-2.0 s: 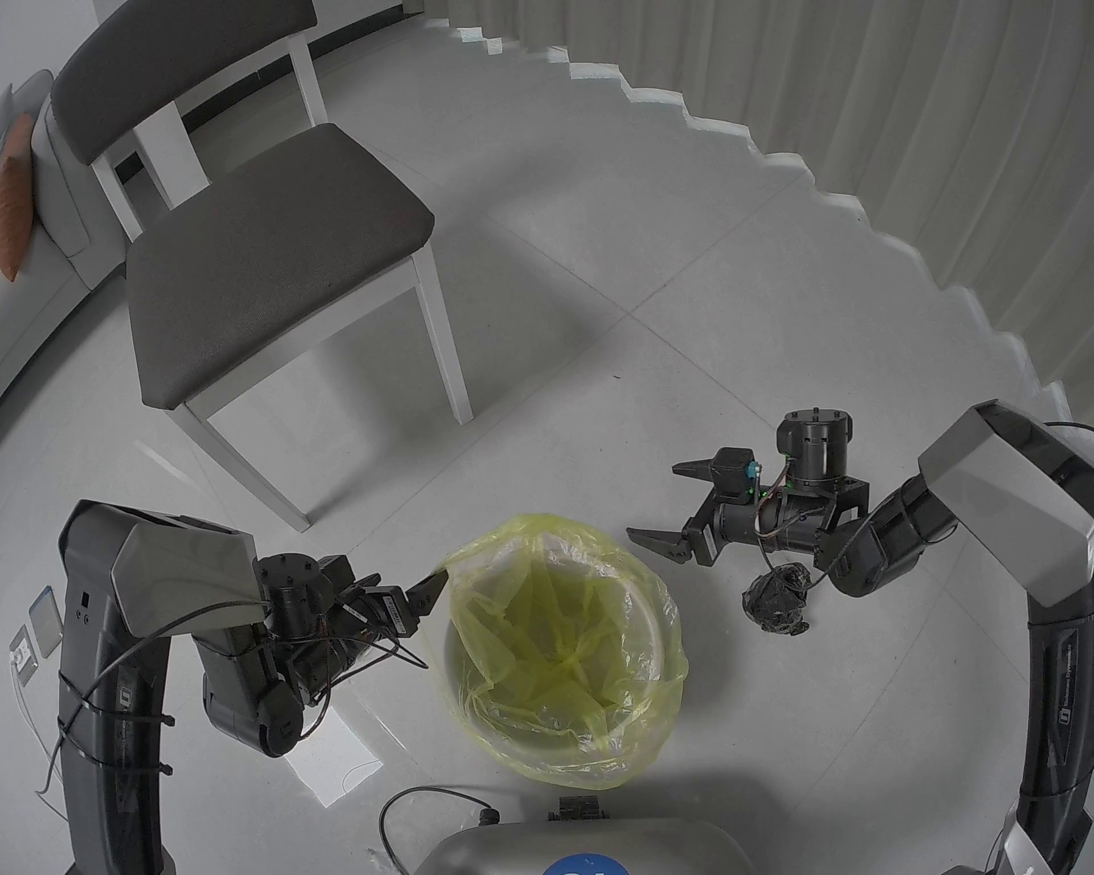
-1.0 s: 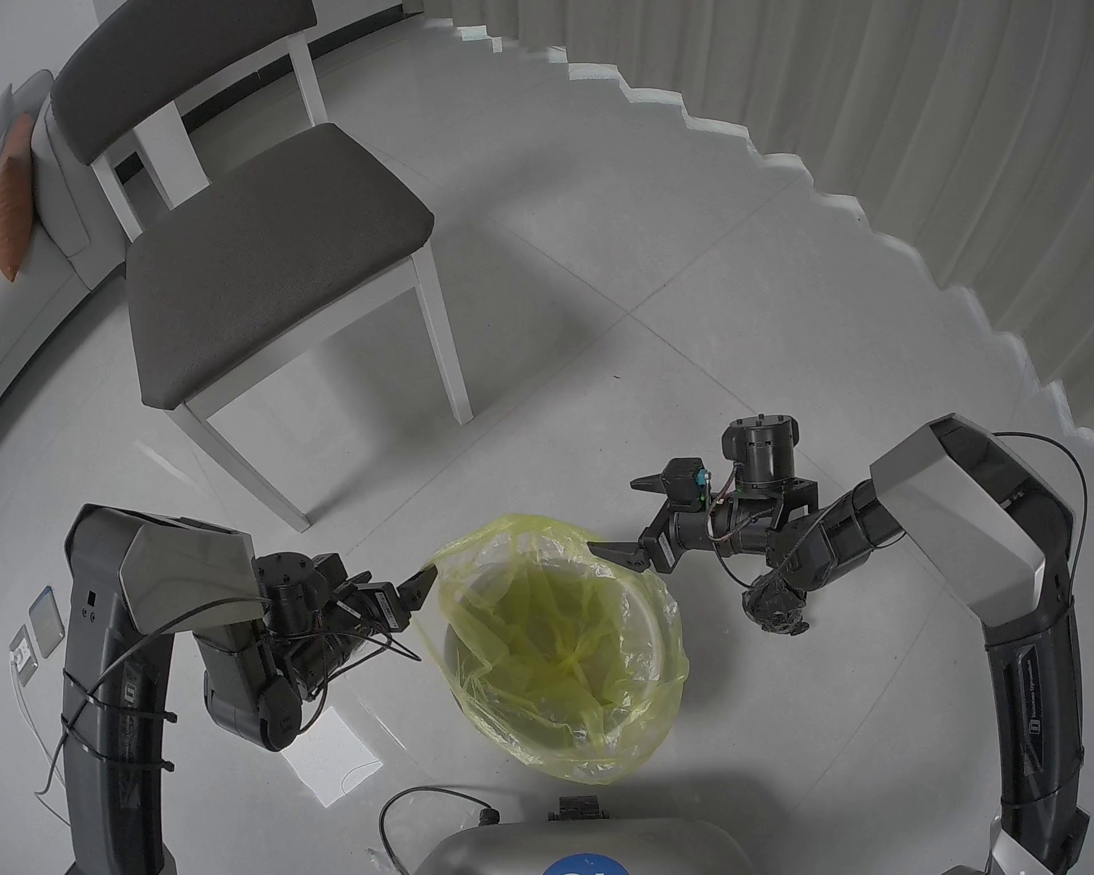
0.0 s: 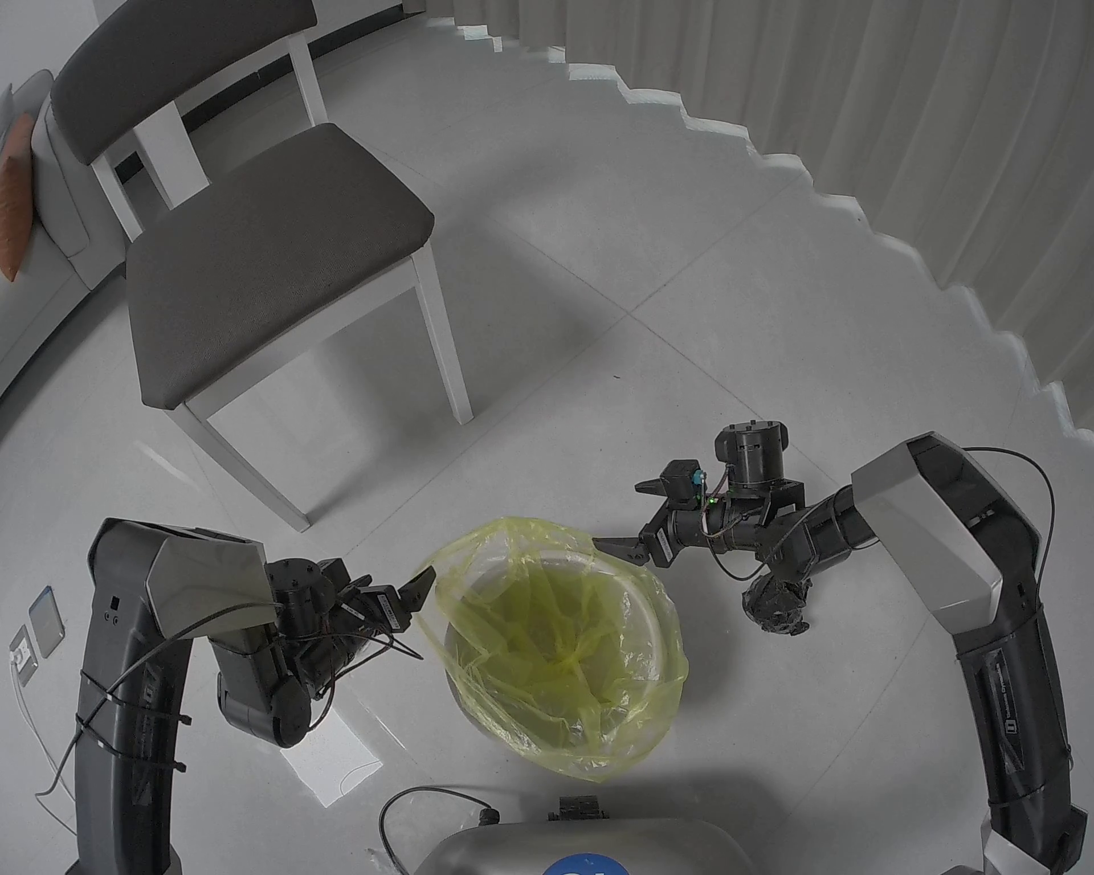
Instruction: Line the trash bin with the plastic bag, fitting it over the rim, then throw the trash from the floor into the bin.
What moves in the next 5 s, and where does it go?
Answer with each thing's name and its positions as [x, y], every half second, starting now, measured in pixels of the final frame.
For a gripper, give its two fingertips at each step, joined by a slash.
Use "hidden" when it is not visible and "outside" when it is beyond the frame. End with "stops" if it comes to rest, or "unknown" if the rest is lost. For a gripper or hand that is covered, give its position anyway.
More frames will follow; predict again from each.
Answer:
yellow plastic bag: [556, 644] [552, 653] [550, 655] [547, 656] [547, 658] [547, 659] [547, 661] [547, 661] [547, 623] [548, 600] [549, 596]
white trash bin: [556, 649] [556, 649] [556, 649] [556, 649] [556, 649] [556, 649] [556, 649] [556, 649] [556, 614] [556, 593] [556, 590]
crumpled black trash: [778, 600] [778, 600] [778, 600] [778, 600] [778, 600] [778, 600] [778, 600] [778, 600] [775, 571] [773, 553] [773, 550]
robot's left gripper: [374, 581]/[435, 576] [362, 605]/[422, 599] [357, 610]/[418, 615] [345, 579]/[408, 588] [332, 583]/[395, 592] [353, 600]/[416, 611] [341, 608]/[397, 609] [327, 602]/[379, 601] [312, 591]/[362, 591] [345, 589]/[407, 592] [405, 598]/[481, 598]
robot's right gripper: [604, 531]/[646, 482] [606, 540]/[647, 493] [614, 553]/[654, 506] [630, 555]/[670, 508] [652, 542]/[694, 493] [660, 544]/[703, 493] [664, 546]/[708, 495] [670, 546]/[713, 495] [668, 535]/[713, 484] [661, 534]/[706, 481] [690, 532]/[737, 473]

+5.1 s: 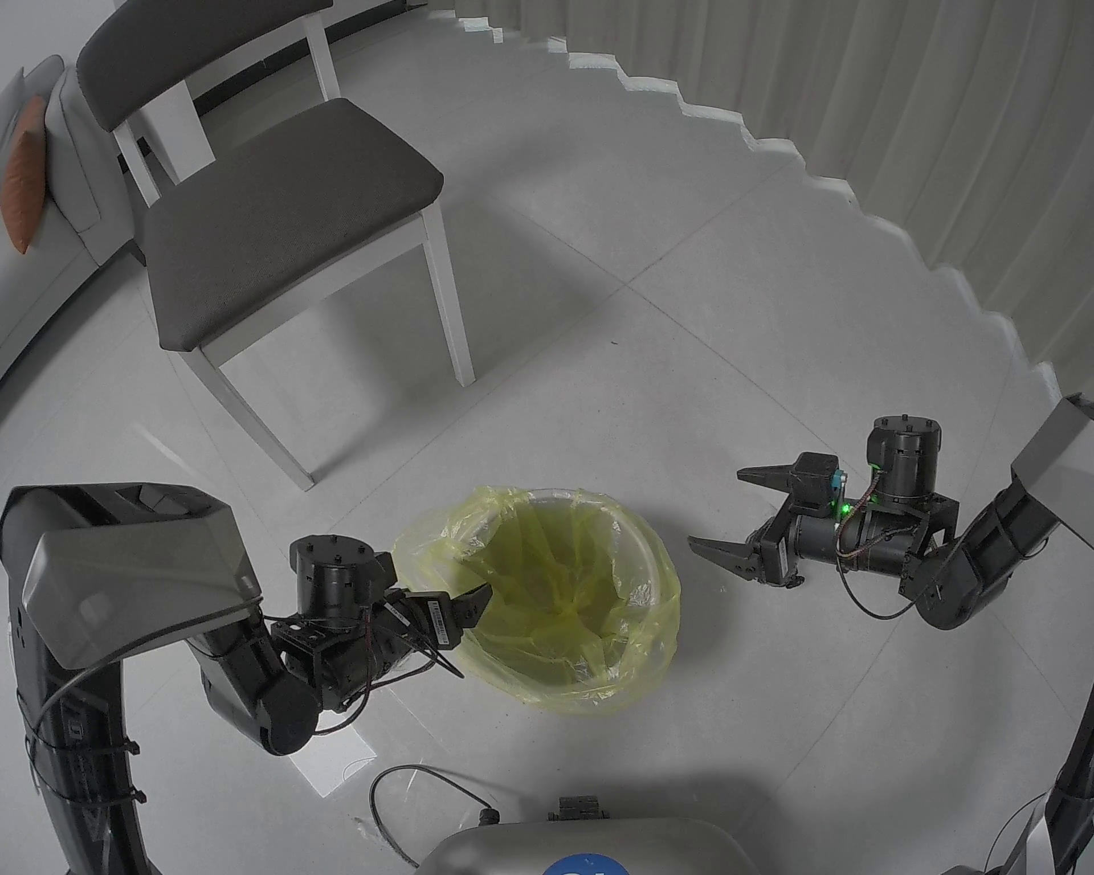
yellow plastic bag: [549, 596] [549, 596] [549, 596] [548, 597] [548, 599] [547, 599] [549, 595] [555, 588] [577, 570] [589, 559] [598, 559]
white trash bin: [556, 590] [556, 590] [556, 590] [556, 590] [557, 591] [557, 590] [558, 586] [563, 579] [582, 563] [595, 550] [605, 549]
robot's left gripper: [412, 598]/[489, 597] [400, 620]/[481, 620] [412, 639]/[492, 642] [445, 662]/[449, 662] [465, 676]/[469, 677] [471, 671]/[475, 672] [479, 646]/[482, 648] [476, 638]/[480, 639] [503, 620]/[506, 621] [504, 608]/[508, 608] [447, 602]/[518, 613]
robot's right gripper: [699, 531]/[746, 471] [719, 529]/[768, 466] [727, 532]/[777, 469] [729, 537]/[778, 473] [729, 536]/[778, 473] [721, 532]/[770, 472] [717, 534]/[765, 476] [717, 535]/[765, 478] [721, 531]/[769, 475] [720, 533]/[767, 477] [711, 546]/[759, 489]

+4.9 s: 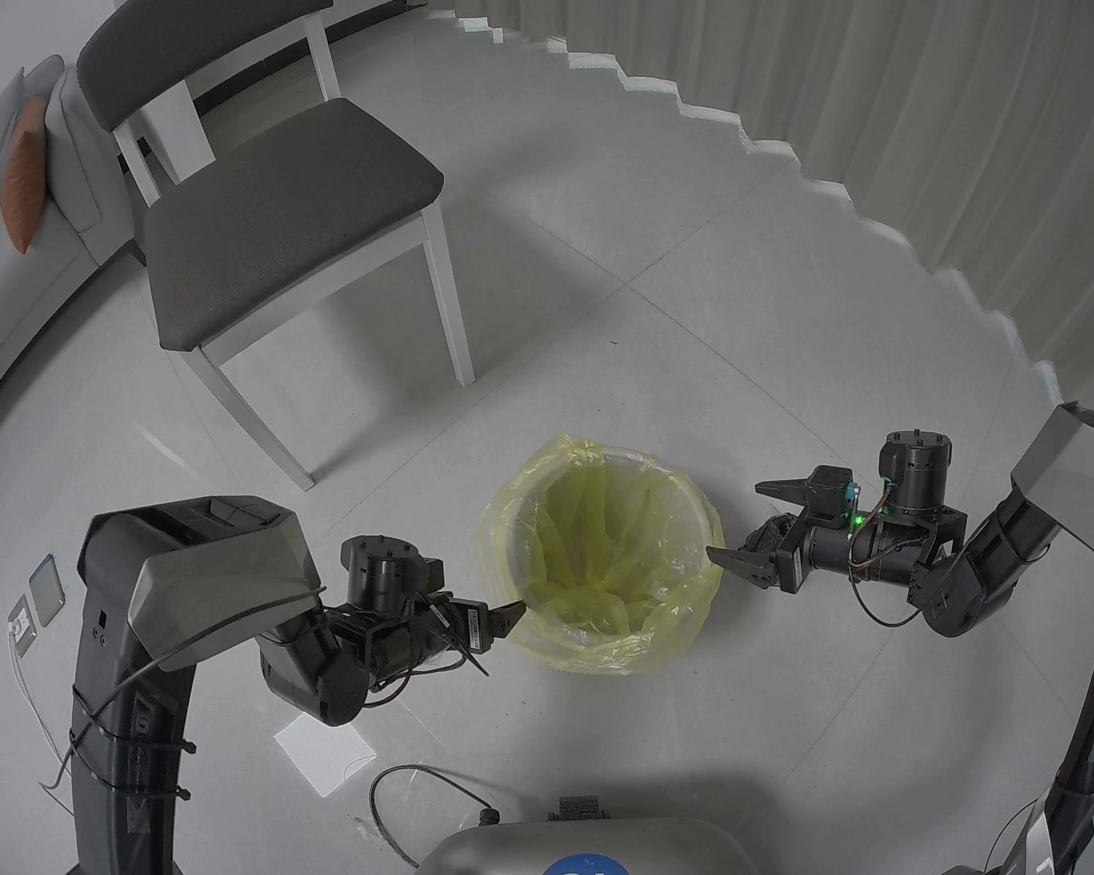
robot's left gripper: [455, 600]/[525, 612] [425, 612]/[494, 624] [413, 609]/[483, 621] [411, 609]/[481, 621] [411, 607]/[481, 619] [412, 607]/[481, 619] [413, 607]/[483, 619] [417, 604]/[486, 615] stops
robot's right gripper: [717, 540]/[764, 484] [676, 591]/[721, 528] [630, 649]/[670, 581] [620, 686]/[657, 615] [628, 675]/[642, 645] [638, 679]/[640, 676] [637, 677]/[638, 674] [635, 648]/[636, 646] [648, 664]/[649, 661] [673, 649]/[675, 645] [638, 658]/[639, 656]

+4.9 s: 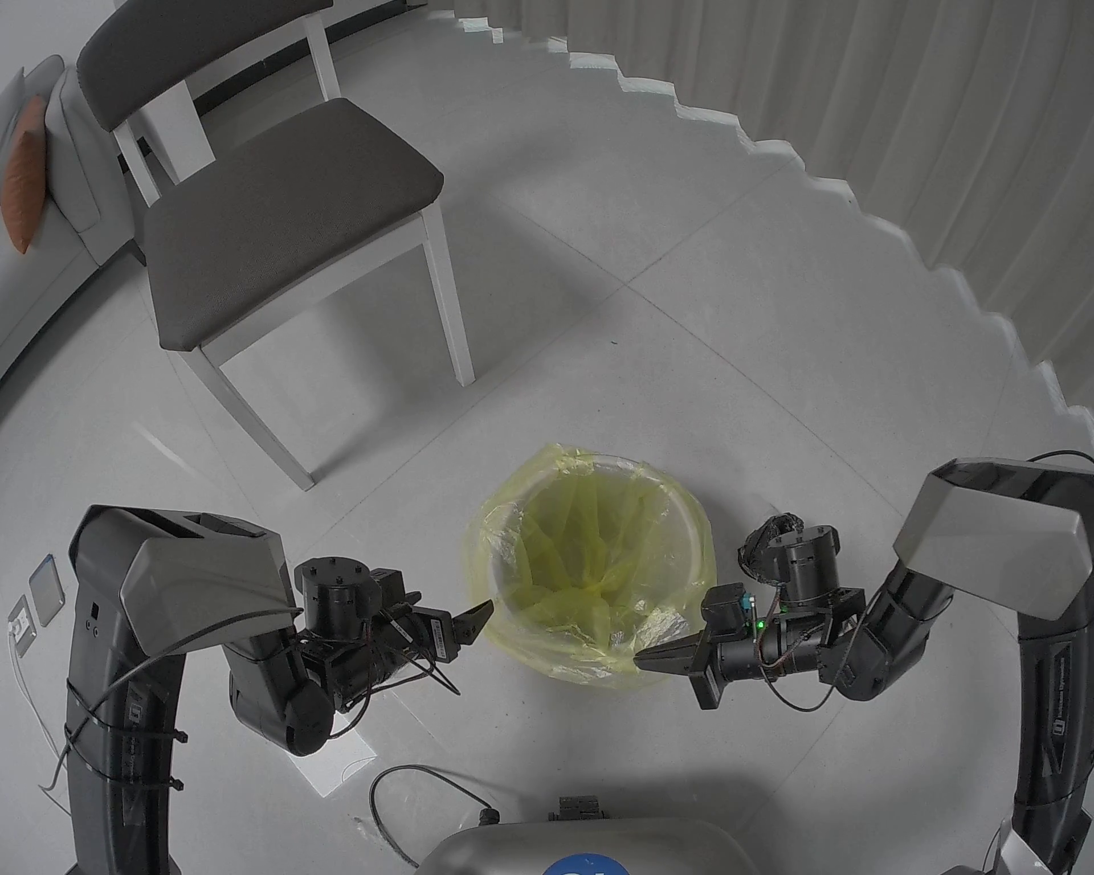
crumpled black trash: [773, 550] [773, 550] [773, 550] [773, 550] [773, 550] [773, 550] [772, 551] [772, 557] [750, 554] [697, 538] [644, 522]
robot's left gripper: [423, 600]/[492, 611] [425, 598]/[494, 609] [423, 597]/[492, 609] [420, 598]/[488, 609] [417, 591]/[486, 602] [410, 585]/[479, 596] [402, 581]/[472, 591] [399, 578]/[468, 588] [394, 582]/[463, 591] stops
robot's right gripper: [642, 651]/[644, 649] [635, 666]/[636, 664] [631, 702]/[661, 654] [673, 700]/[703, 645] [775, 626]/[809, 576] [793, 537]/[829, 499] [787, 536]/[823, 501] [769, 552]/[792, 530] [795, 505]/[797, 503] [757, 370]/[758, 367] [665, 430]/[666, 426]

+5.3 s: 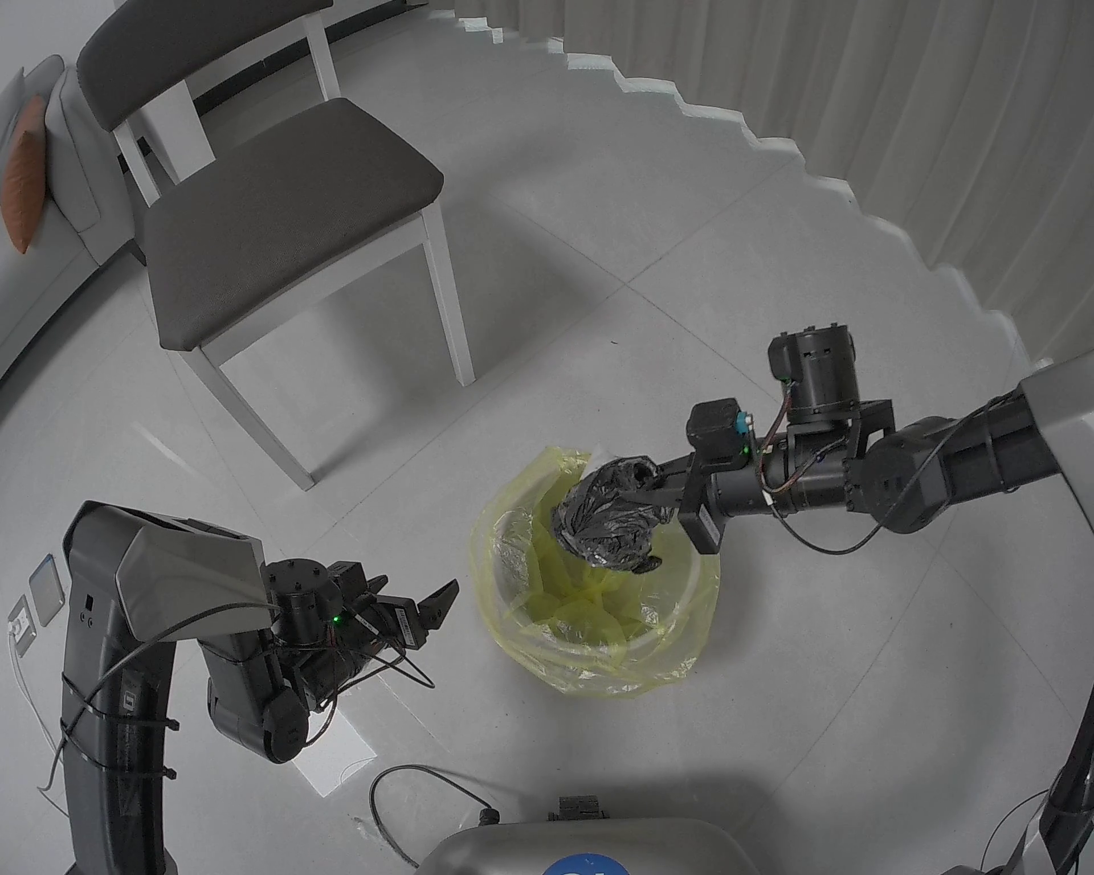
crumpled black trash: [612, 513] [602, 532] [592, 552] [607, 561] [620, 560] [610, 607] stops
robot's left gripper: [389, 584]/[457, 591] [388, 586]/[456, 593] [386, 586]/[455, 593] [383, 584]/[451, 591] [384, 581]/[452, 587] [366, 565]/[437, 571] [352, 553]/[426, 561] [297, 537]/[376, 554] [186, 535]/[264, 565] [50, 594]/[114, 639] [51, 704]/[123, 750]
robot's right gripper: [631, 480]/[632, 476] [609, 512]/[611, 509] [603, 523]/[605, 521] [596, 552]/[623, 509] [606, 540]/[641, 482] [626, 496]/[668, 434] [719, 450]/[771, 388] [950, 412]/[1008, 369] outside [1045, 725]/outside [1027, 740]/[1087, 680]

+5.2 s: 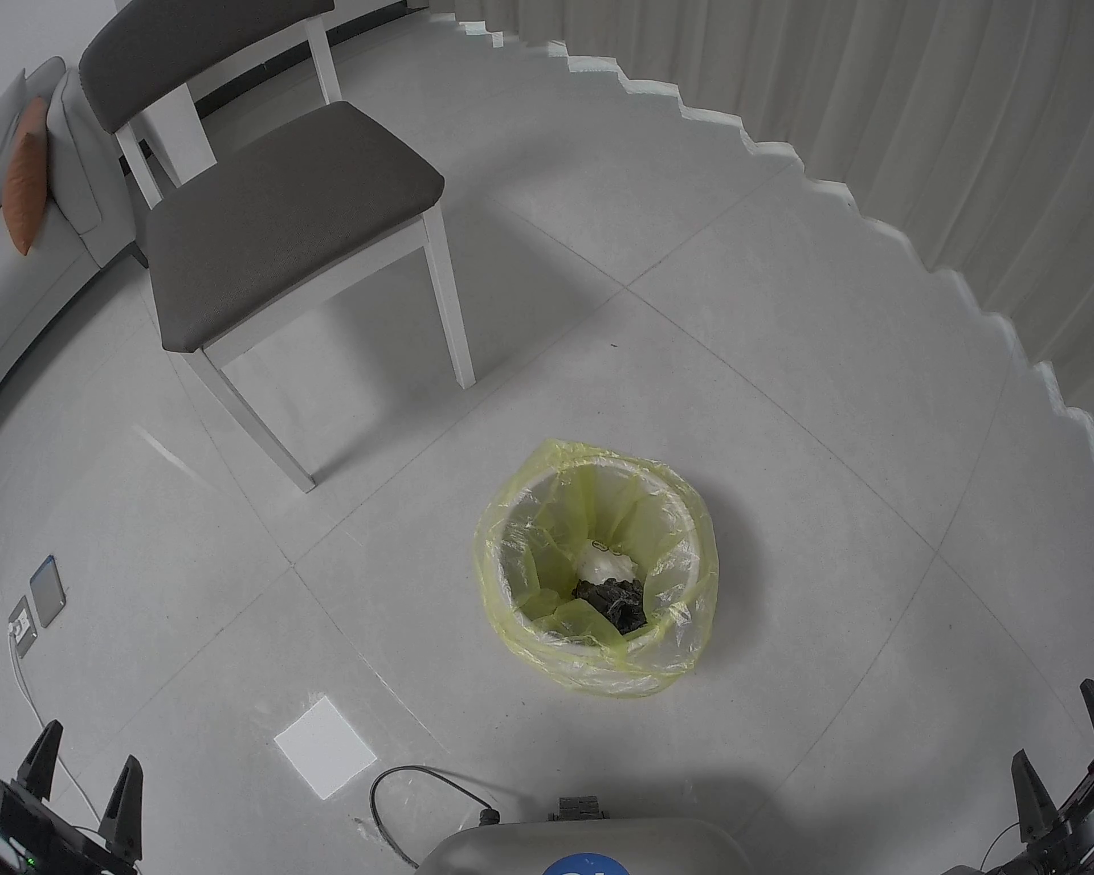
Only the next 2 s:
robot's right gripper: [1024, 745]/[1085, 680] [1041, 721]/outside [1079, 685]/outside [1049, 711]/outside [1039, 721]/[1093, 690]

